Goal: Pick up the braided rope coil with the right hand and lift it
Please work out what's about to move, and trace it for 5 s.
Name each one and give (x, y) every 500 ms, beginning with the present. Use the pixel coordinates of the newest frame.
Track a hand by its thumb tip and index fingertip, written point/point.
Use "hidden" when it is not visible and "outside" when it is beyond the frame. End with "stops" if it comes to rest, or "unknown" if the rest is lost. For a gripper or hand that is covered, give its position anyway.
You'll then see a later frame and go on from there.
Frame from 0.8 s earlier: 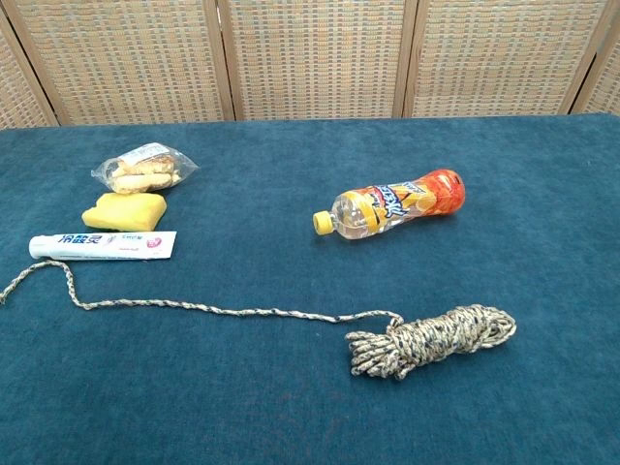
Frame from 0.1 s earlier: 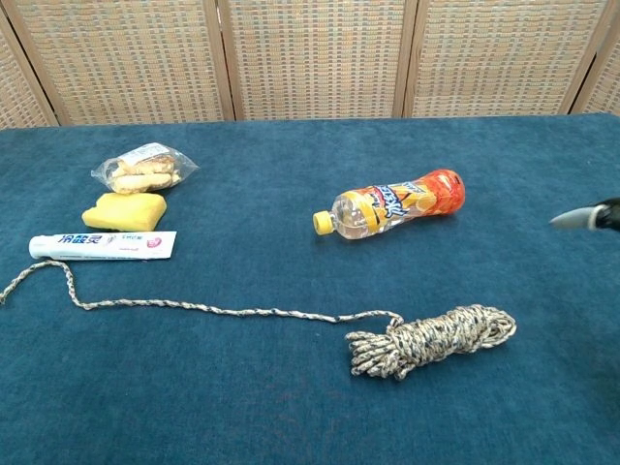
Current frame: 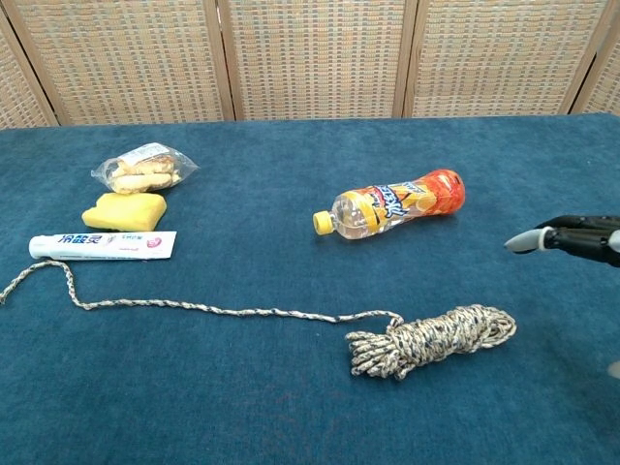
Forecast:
braided rope coil: (426, 340) (426, 340) (426, 341) (425, 343) (435, 339) (448, 337) (451, 335) (452, 335) (452, 333) (442, 312) (393, 183)
left robot hand: outside outside outside outside (0, 281)/(48, 228) (42, 300)/(79, 259) (76, 295)/(98, 276) (85, 294)/(98, 282) (91, 292)/(95, 287) (90, 276)/(95, 273) (93, 229)/(99, 227)
right robot hand: (608, 369)/(505, 245) (546, 368)/(467, 277) (490, 364)/(438, 306) (460, 351)/(435, 323) (470, 343)/(445, 318) (486, 340)/(458, 316) (489, 338)/(460, 313) (490, 337)/(461, 313) (490, 336)/(461, 311) (480, 319)/(452, 290) (435, 206)/(417, 167)

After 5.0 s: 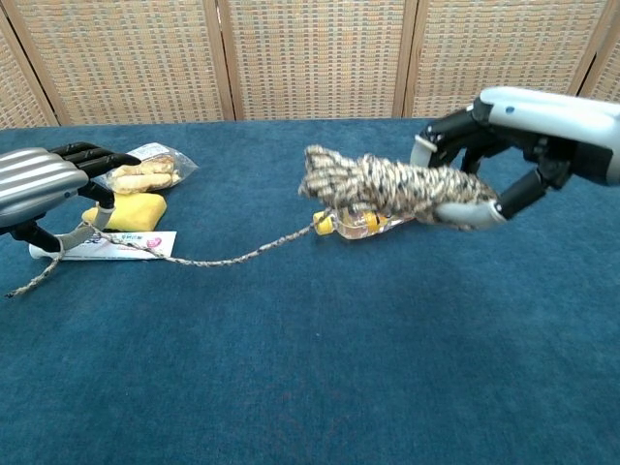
braided rope coil: (392, 188) (399, 114) (355, 127) (310, 130) (277, 148) (269, 195) (263, 188) (265, 79) (305, 35) (336, 22) (339, 26)
left robot hand: (92, 229)/(98, 227) (112, 228)/(118, 227) (139, 185)/(146, 185) (160, 111)/(168, 108) (191, 32)/(199, 29) outside (210, 0)/(220, 0) (193, 50)/(198, 44) (165, 111)/(170, 106) (143, 154)/(149, 150) (129, 169)/(155, 100)
right robot hand: (436, 211)/(417, 171) (424, 133)/(419, 100) (371, 138)/(371, 108) (325, 141)/(327, 114) (294, 161)/(296, 135) (291, 207)/(285, 180) (292, 204)/(282, 173) (299, 106)/(294, 76) (327, 56)/(330, 25) (350, 37)/(357, 6) (355, 41)/(362, 9)

